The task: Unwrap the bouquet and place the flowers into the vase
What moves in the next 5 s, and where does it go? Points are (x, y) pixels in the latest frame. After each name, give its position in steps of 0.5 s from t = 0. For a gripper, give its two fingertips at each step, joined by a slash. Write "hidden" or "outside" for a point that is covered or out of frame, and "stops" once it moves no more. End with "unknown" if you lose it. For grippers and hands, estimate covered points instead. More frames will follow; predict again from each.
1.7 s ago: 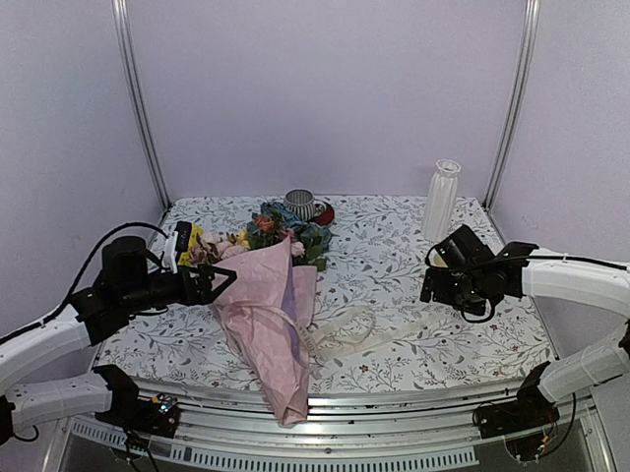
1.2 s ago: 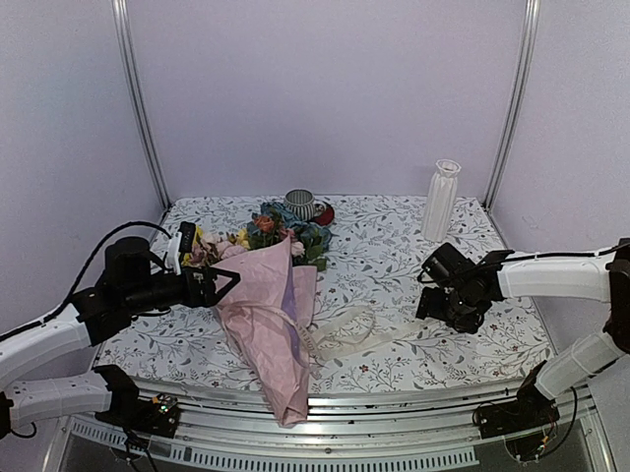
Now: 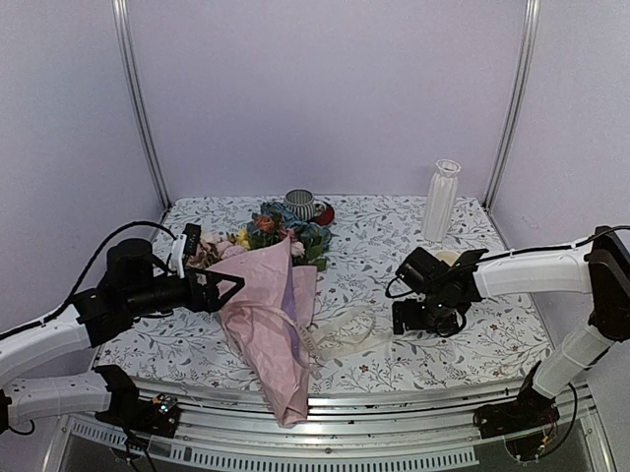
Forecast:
robot's right gripper: (395, 328)/(434, 328) (390, 333)/(429, 329) (385, 335)/(422, 331) (372, 329)/(407, 325) (376, 332)/(412, 327) (373, 343)/(408, 331) (363, 341)/(392, 328) (362, 347)/(387, 334) (361, 344)/(378, 335) (367, 343)/(367, 342) (361, 317)/(362, 317)

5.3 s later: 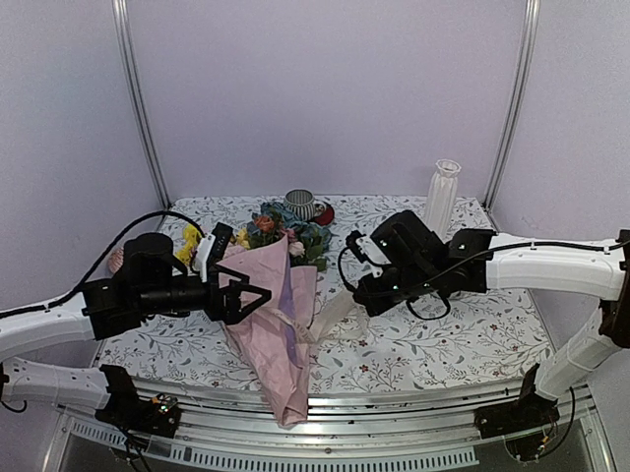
cream ribbon: (317, 320) (317, 307) (313, 305) (297, 298) (254, 303) (216, 318) (208, 326) stops
robot's left gripper: (249, 280)/(270, 295) (273, 272)/(296, 295) (298, 262)/(320, 286) (307, 257)/(307, 257) (155, 214)/(155, 214) (94, 242)/(116, 232) (136, 242)/(167, 228) (213, 278)/(241, 273) (251, 280)/(283, 280) (258, 276)/(287, 276) (262, 274)/(262, 274)
robot's right gripper: (355, 298)/(356, 298) (335, 267)/(336, 266) (318, 251)/(318, 250) (311, 244)/(319, 238) (333, 231)/(355, 221) (325, 246)/(347, 238) (335, 279)/(355, 270) (317, 299)/(334, 288) (293, 320)/(308, 305) (291, 327)/(304, 310) (301, 318)/(315, 300)

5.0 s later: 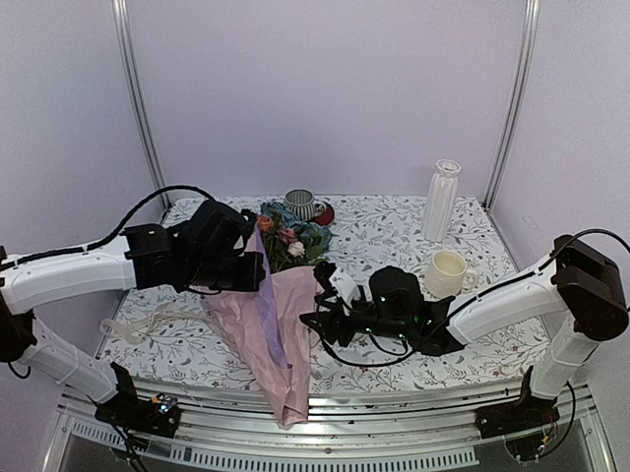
pink and purple wrapping paper: (266, 320) (236, 328) (208, 335) (200, 338) (201, 341) (204, 343) (206, 345) (207, 346) (207, 346) (209, 346) (212, 347)
robot's left gripper: (262, 274)/(262, 274) (177, 258)/(177, 258) (103, 267)/(130, 253) (106, 231)/(131, 213) (204, 288)/(231, 283) (187, 311)/(211, 301) (196, 327)/(218, 315) (213, 329)/(232, 319) (225, 330)/(242, 321) (241, 319)/(254, 309) (259, 305)/(273, 294)
robot's right gripper: (301, 318)/(315, 300) (312, 300)/(329, 285) (315, 295)/(334, 281) (315, 294)/(334, 280) (315, 295)/(334, 281) (323, 291)/(339, 282) (302, 299)/(318, 300) (297, 301)/(312, 305) (293, 288)/(306, 295) (301, 276)/(310, 282) (319, 258)/(334, 268)

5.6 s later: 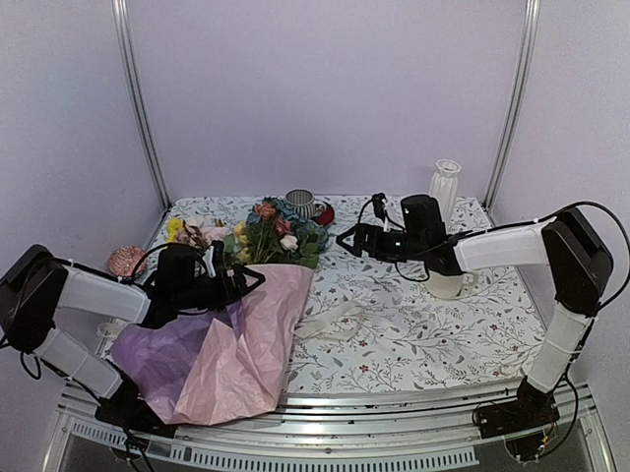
pink and purple wrapping paper: (217, 347) (220, 349) (223, 350) (224, 352) (225, 353) (228, 354) (237, 356) (247, 357) (252, 361) stops
bunch of mixed flowers: (251, 265) (261, 264) (270, 264) (270, 267) (270, 269) (269, 272) (268, 273) stops
robot's left gripper: (244, 292)/(264, 279) (255, 291)/(276, 283) (278, 280)/(301, 278) (301, 293)/(322, 296) (262, 294)/(290, 291) (257, 285)/(284, 281) (291, 298)/(309, 298) (348, 321)/(370, 325) (348, 290)/(368, 298) (264, 265)/(291, 270) (225, 282)/(254, 282)
robot's right gripper: (339, 240)/(363, 246) (347, 245)/(371, 247) (352, 246)/(377, 247) (354, 250)/(378, 251) (355, 257)/(378, 255) (327, 275)/(355, 266) (331, 271)/(362, 262) (375, 274)/(408, 270) (389, 272)/(421, 271) (385, 244)/(415, 242) (306, 262)/(333, 254)

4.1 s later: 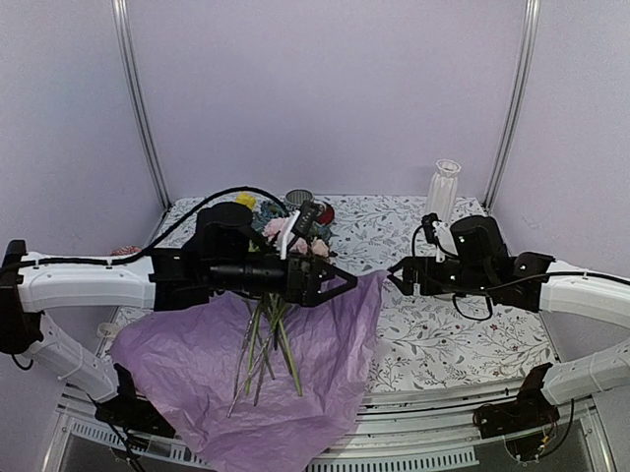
pink and purple wrapping paper: (252, 363) (256, 363) (256, 363) (259, 363) (263, 364) stops
robot's left gripper: (334, 273)/(355, 281) (241, 266)/(269, 269) (226, 287)/(256, 288) (223, 312)/(253, 308) (218, 314)/(247, 308) (221, 311)/(241, 306) (225, 315)/(226, 314) (228, 311)/(229, 311) (218, 305)/(229, 300) (193, 278)/(220, 265) (188, 273)/(215, 260)
robot's right gripper: (389, 273)/(421, 272) (366, 235)/(396, 231) (307, 279)/(329, 273) (369, 320)/(385, 322) (386, 302)/(403, 305) (348, 293)/(363, 293) (337, 311)/(338, 311) (346, 303)/(347, 303) (348, 290)/(357, 292) (366, 262)/(381, 263) (384, 261)/(398, 261)

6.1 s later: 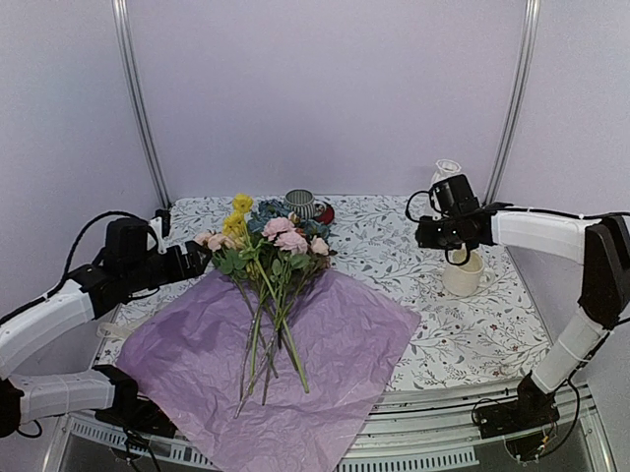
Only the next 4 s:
tall white ribbed vase: (441, 201) (441, 201) (441, 201) (441, 201) (441, 201) (441, 201) (439, 205) (432, 220) (426, 235)
robot's right gripper: (418, 236)/(431, 237) (455, 186)/(473, 190) (451, 182)/(479, 186) (442, 176)/(468, 175) (434, 182)/(459, 180) (431, 184)/(455, 181) (431, 185)/(452, 182) (423, 198)/(444, 193) (414, 227)/(435, 216)

